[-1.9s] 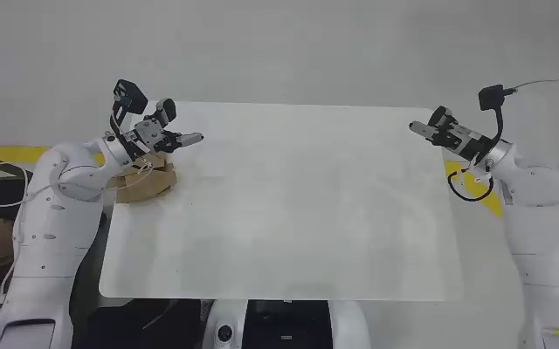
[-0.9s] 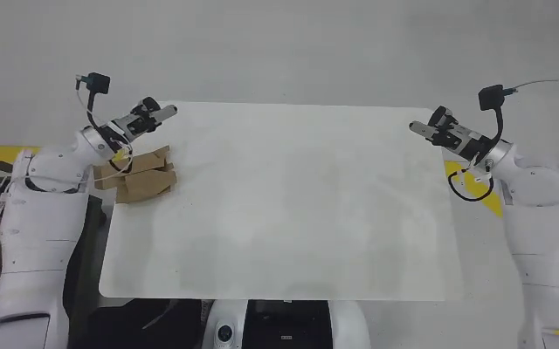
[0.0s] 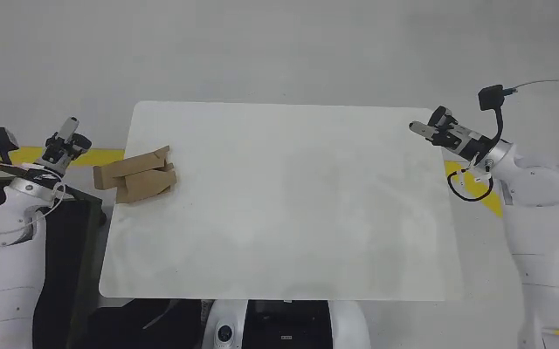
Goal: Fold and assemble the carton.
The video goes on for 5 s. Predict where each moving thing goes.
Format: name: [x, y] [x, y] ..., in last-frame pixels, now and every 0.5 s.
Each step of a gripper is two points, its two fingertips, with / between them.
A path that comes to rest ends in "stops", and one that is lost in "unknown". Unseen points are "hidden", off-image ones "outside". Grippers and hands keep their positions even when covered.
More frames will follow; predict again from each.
brown cardboard carton: [139, 175] [139, 175] [139, 175] [139, 175] [139, 175] [139, 175] [134, 160] [126, 133] [155, 105] [210, 108] [260, 137]
robot's left gripper: [81, 137]/[74, 119] [54, 154]/[45, 130] [59, 184]/[43, 159] [78, 198]/[74, 175] [97, 194]/[100, 172] [105, 184]/[107, 169] [99, 170]/[99, 170] [82, 137]/[82, 136] [110, 94]/[110, 94] [173, 85]/[172, 85] [228, 109]/[228, 109]

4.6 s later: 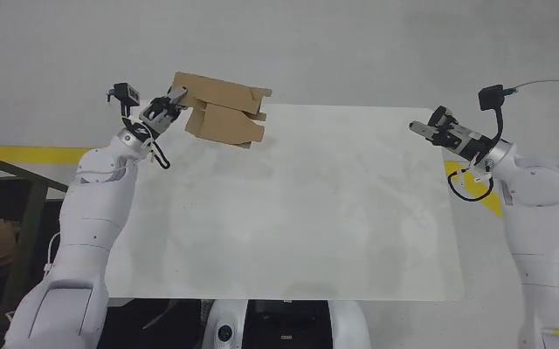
brown cardboard carton: [222, 110] [263, 143] [274, 164] [276, 168] [277, 169] [277, 169] [279, 181] [282, 199] [289, 215] [296, 218] [299, 222]
robot's left gripper: [186, 88]/[186, 88] [235, 115]/[235, 115] [249, 131]/[249, 131] [250, 132]/[250, 132] [250, 132]/[250, 132] [250, 132]/[250, 132] [254, 138]/[254, 137] [269, 158]/[269, 158] [287, 170]/[287, 170] [297, 174]/[297, 174] [301, 178]/[301, 178]
robot's right gripper: [411, 127]/[428, 113] [411, 127]/[428, 113] [411, 127]/[428, 113] [411, 127]/[428, 113] [411, 127]/[428, 113] [411, 127]/[428, 113] [402, 134]/[417, 121] [376, 171]/[373, 160] [347, 197]/[334, 189] [328, 210]/[314, 205] [312, 213]/[310, 212]

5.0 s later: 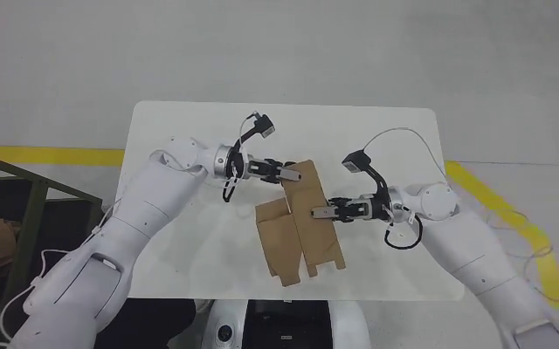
brown cardboard carton: [299, 222] [299, 221] [312, 197] [324, 150] [331, 145] [337, 149] [338, 149] [334, 146] [326, 156] [315, 184] [310, 197]
robot's left gripper: [301, 178]/[301, 178] [299, 170]/[298, 168] [266, 145]/[256, 140] [256, 144]/[251, 136] [273, 151]/[272, 143] [292, 158]/[293, 155] [304, 154]/[306, 152] [307, 146]/[307, 146] [298, 155]/[298, 155] [285, 176]/[285, 176] [283, 186]/[283, 186]
robot's right gripper: [312, 213]/[310, 212] [312, 212]/[311, 212] [327, 190]/[327, 190] [344, 140]/[344, 140] [343, 145]/[343, 145] [348, 149]/[348, 149] [352, 147]/[352, 147] [351, 146]/[350, 146] [399, 139]/[381, 149] [406, 173]/[377, 182] [390, 186]/[357, 197]

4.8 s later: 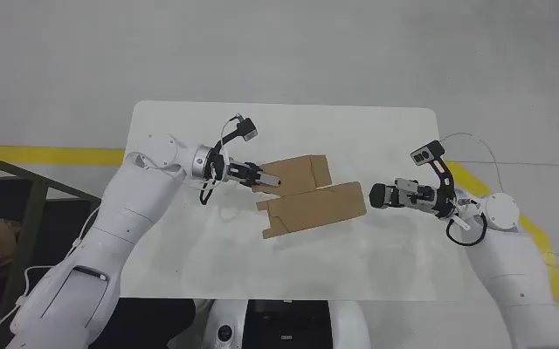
robot's left gripper: [281, 184]/[281, 184] [285, 188]/[285, 188] [289, 190]/[289, 190] [289, 190]/[289, 190] [287, 191]/[287, 191] [286, 191]/[286, 191] [279, 183]/[279, 178] [276, 181]/[268, 169] [278, 179]/[264, 167] [281, 178]/[268, 170] [286, 180]/[274, 171]
robot's right gripper: [399, 183]/[368, 193] [379, 192]/[348, 204] [358, 200]/[341, 207] [349, 206]/[340, 209] [340, 211]/[337, 212] [339, 210]/[339, 210] [343, 208]/[343, 208] [347, 205]/[347, 205] [346, 204]/[346, 204] [343, 205]/[343, 205] [342, 206]/[342, 206]

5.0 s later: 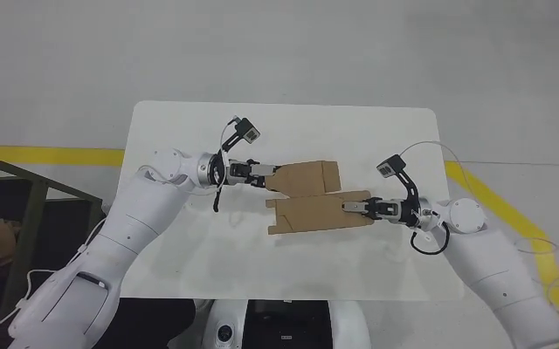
robot's left gripper: [286, 180]/[274, 171] [286, 183]/[281, 177] [286, 182]/[285, 179] [286, 182]/[285, 180] [287, 180]/[287, 180] [286, 183]/[286, 183] [290, 193]/[290, 193] [293, 196]/[293, 196] stops
robot's right gripper: [342, 206]/[342, 206] [342, 206]/[342, 206] [342, 205]/[342, 205] [342, 205]/[342, 205] [343, 204]/[343, 204] [381, 184]/[367, 185] [380, 180]/[354, 178] [363, 191]/[335, 191] [349, 198]/[322, 200] [350, 189]/[326, 193] [340, 187]/[327, 190]

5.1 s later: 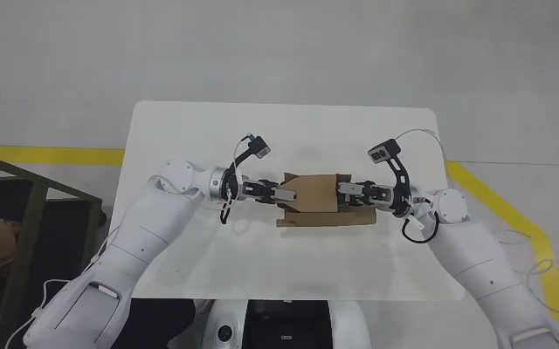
robot's left gripper: [297, 197]/[297, 197] [298, 199]/[298, 199] [299, 200]/[299, 200] [298, 196]/[295, 194] [295, 192]/[280, 185] [306, 196]/[291, 190] [312, 198]/[304, 198] [313, 197]/[313, 207] [314, 195]/[315, 208] [315, 203]/[321, 218] [307, 185]/[304, 188]
robot's right gripper: [340, 187]/[328, 190] [330, 193]/[322, 195] [322, 198]/[322, 198] [321, 202]/[321, 202] [319, 206]/[319, 206] [319, 204]/[319, 204] [319, 202]/[319, 202] [319, 201]/[319, 201] [320, 200]/[320, 200] [320, 197]/[320, 197] [324, 195]/[324, 195]

